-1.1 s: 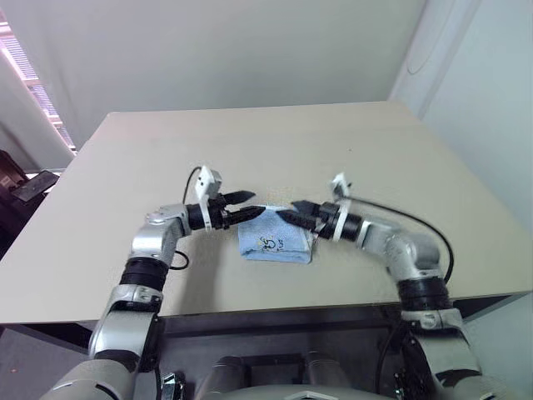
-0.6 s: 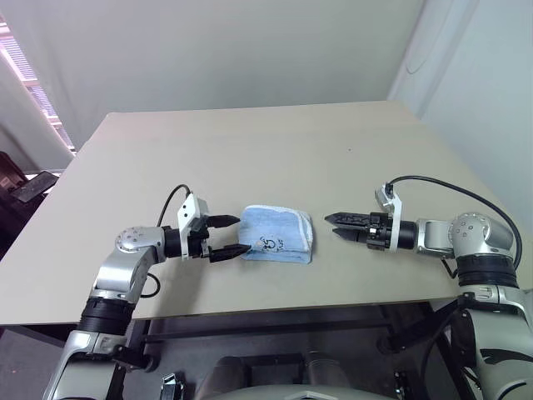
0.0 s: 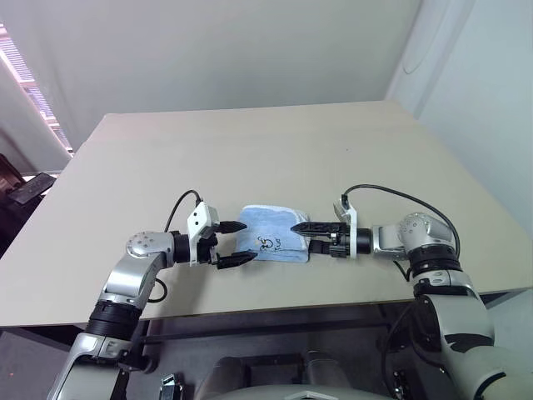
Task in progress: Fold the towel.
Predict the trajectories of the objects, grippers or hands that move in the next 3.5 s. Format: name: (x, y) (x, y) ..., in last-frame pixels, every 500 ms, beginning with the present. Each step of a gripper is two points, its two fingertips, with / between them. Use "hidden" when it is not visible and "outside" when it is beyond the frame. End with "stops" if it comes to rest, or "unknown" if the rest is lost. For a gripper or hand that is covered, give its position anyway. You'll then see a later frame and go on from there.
light blue towel: (272, 234) (261, 233) (273, 217) (341, 169) (395, 193) (398, 198) stops
left gripper: (247, 226)/(258, 253) (249, 227)/(260, 255) (247, 220)/(258, 248) (242, 209)/(254, 235) (251, 207)/(263, 233) (251, 210)/(263, 236) (246, 210)/(258, 235) (228, 197)/(242, 218)
right gripper: (290, 228)/(294, 245) (277, 233)/(281, 241) (291, 218)/(295, 222) (356, 166)/(357, 174) (408, 200)/(406, 206) (403, 208)/(402, 214) (394, 214)/(393, 226) (366, 225)/(392, 221)

